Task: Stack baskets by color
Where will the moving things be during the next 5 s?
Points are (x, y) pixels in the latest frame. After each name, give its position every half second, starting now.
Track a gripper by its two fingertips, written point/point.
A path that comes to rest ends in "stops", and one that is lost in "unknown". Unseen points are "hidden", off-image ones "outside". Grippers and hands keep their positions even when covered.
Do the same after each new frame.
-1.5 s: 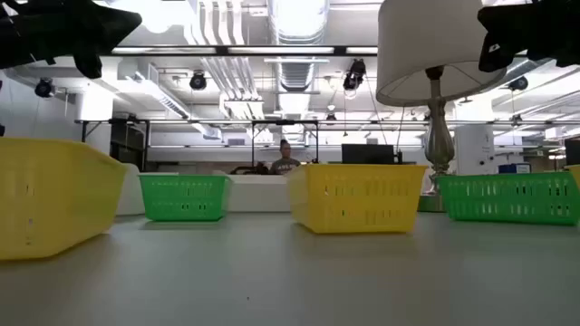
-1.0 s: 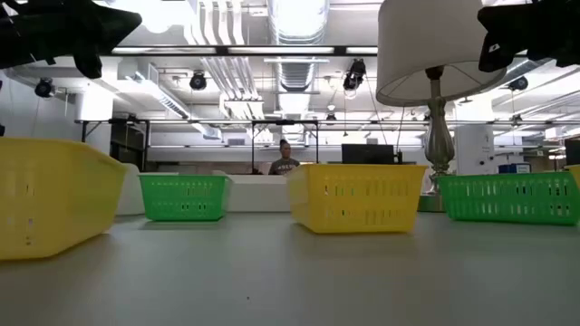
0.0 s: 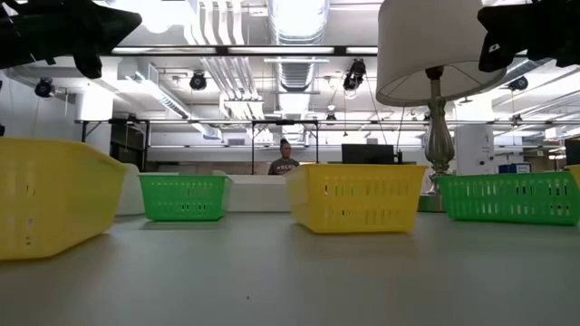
robot's left gripper: (143, 21)/(143, 21) (143, 21)/(143, 21) (143, 21)/(143, 21) (143, 21)/(143, 21) (140, 10)/(140, 10) (155, 3)/(155, 3) outside (184, 7)/(184, 7) outside outside outside
robot's right gripper: (468, 37)/(468, 37) (468, 37)/(468, 37) (461, 45)/(461, 45) (454, 54)/(454, 54) (440, 57)/(440, 57) (431, 23)/(431, 23) (422, 0)/(422, 0) (364, 23)/(364, 23) (283, 36)/(283, 36) (246, 80)/(246, 80) (256, 136)/(256, 136)

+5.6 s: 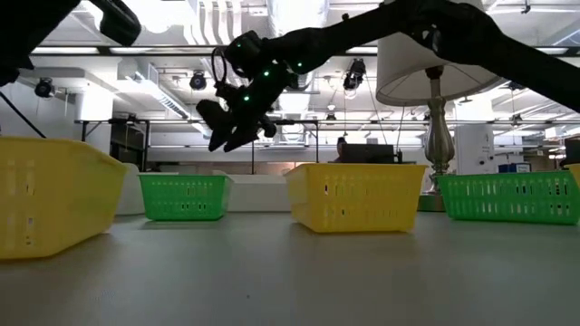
white plastic bin: (259, 193) (259, 193) (259, 193) (259, 193) (246, 169) (230, 138) (173, 128) (136, 122) (140, 144) (144, 153) (144, 154)
robot's right gripper: (213, 147)/(227, 148) (212, 150)/(225, 152) (212, 169)/(225, 170) (209, 169)/(223, 171) (215, 178)/(217, 178) (204, 137)/(204, 137) (142, 106)/(142, 106) (113, 103)/(114, 103) (123, 125)/(124, 124) (123, 135)/(129, 132) (181, 87)/(181, 88)

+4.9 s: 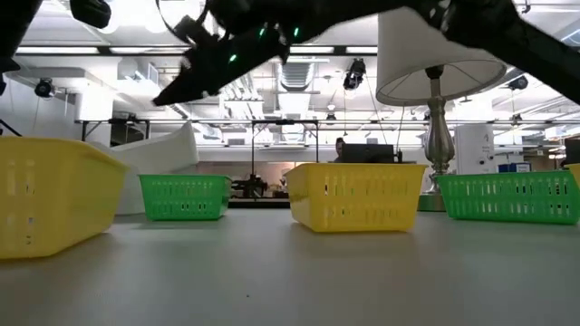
white plastic bin: (144, 154) (144, 154) (144, 154) (144, 154) (144, 154) (144, 154) (147, 146) (157, 111) (140, 111) (117, 120) (111, 131)
robot's left gripper: outside outside (144, 62)/(144, 62) (95, 118)/(94, 118) (96, 129)/(77, 133) (96, 150)/(77, 157) (92, 151)/(91, 151) (139, 106)/(139, 106) (156, 77)/(156, 77) (140, 97)/(140, 97) (134, 114)/(134, 114)
robot's right gripper: (161, 97)/(163, 97) (250, 47)/(246, 49) (324, 27)/(319, 30) (344, 28)/(339, 31) (350, 41)/(344, 43) (351, 43)/(345, 45) (351, 44)/(345, 46) (368, 56)/(361, 58) (425, 63)/(417, 66) (451, 50)/(443, 53) (454, 48)/(445, 51)

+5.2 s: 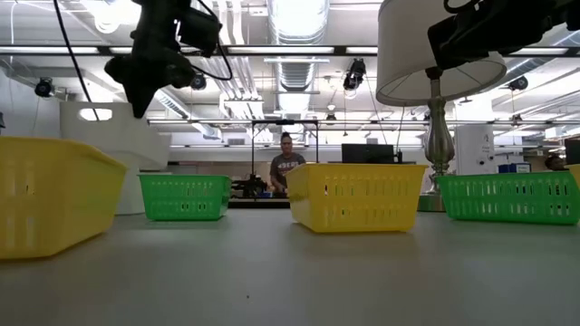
white plastic bin: (112, 136) (112, 141) (112, 146) (115, 165) (118, 178) stops
robot's left gripper: (136, 119)/(136, 119) (138, 132)/(138, 132) (131, 129)/(131, 129) (123, 134)/(127, 133) (197, 96)/(202, 92) outside outside (272, 4)/outside (277, 14)/(277, 0) (279, 6)/outside outside
robot's right gripper: (454, 48)/(445, 52) (454, 49)/(445, 52) (454, 49)/(445, 52) (454, 50)/(446, 53) (440, 37)/(432, 40) (406, 23)/(400, 27) (409, 25)/(403, 28) (398, 68)/(394, 71) (393, 70)/(387, 75) (388, 51)/(381, 63) (381, 119)/(388, 129)

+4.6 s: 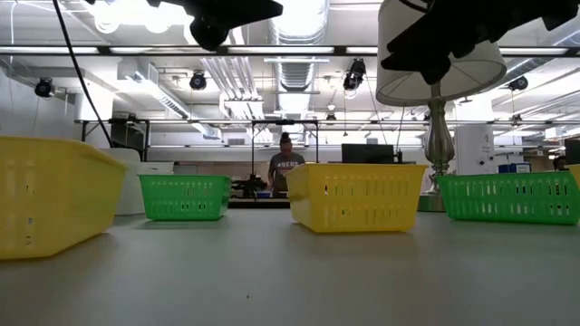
yellow slotted basket: (355, 197) (355, 197) (355, 197) (364, 196) (373, 194) (433, 130) (526, 25) (567, 91) (568, 101) (572, 102) (575, 95)
robot's left gripper: (278, 6)/outside outside (256, 5)/(259, 3) (252, 9)/(254, 9) (252, 9)/(254, 10) (251, 5)/(252, 4) stops
robot's right gripper: (387, 52)/(382, 67) (386, 132)/(395, 139) (364, 164)/(383, 165) (368, 187)/(386, 184) (376, 185)/(376, 185) (397, 92)/(397, 92) (575, 9)/(575, 10) outside outside outside (546, 51)/(547, 54)

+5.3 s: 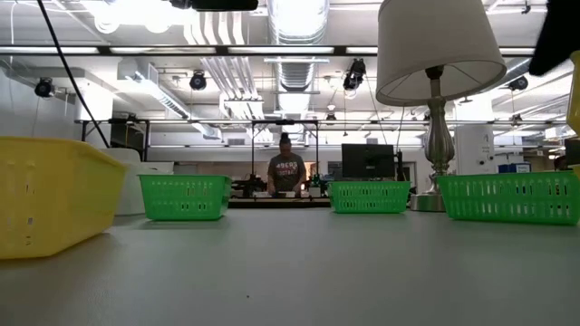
robot's left gripper: (251, 3)/(252, 3) (251, 3)/(252, 2) (250, 5)/(252, 4) (251, 12)/(253, 11) (256, 16)/(258, 13) (258, 7)/(261, 2) outside outside stops
robot's right gripper: (539, 74)/(539, 74) (537, 36)/(537, 36) (575, 83)/(575, 83) (555, 99)/(555, 99) (465, 105)/(466, 105) (442, 118)/(451, 117) (444, 120)/(454, 120) (450, 127)/(461, 125) (472, 144)/(480, 142) (486, 171)/(492, 164) (489, 192)/(490, 188)

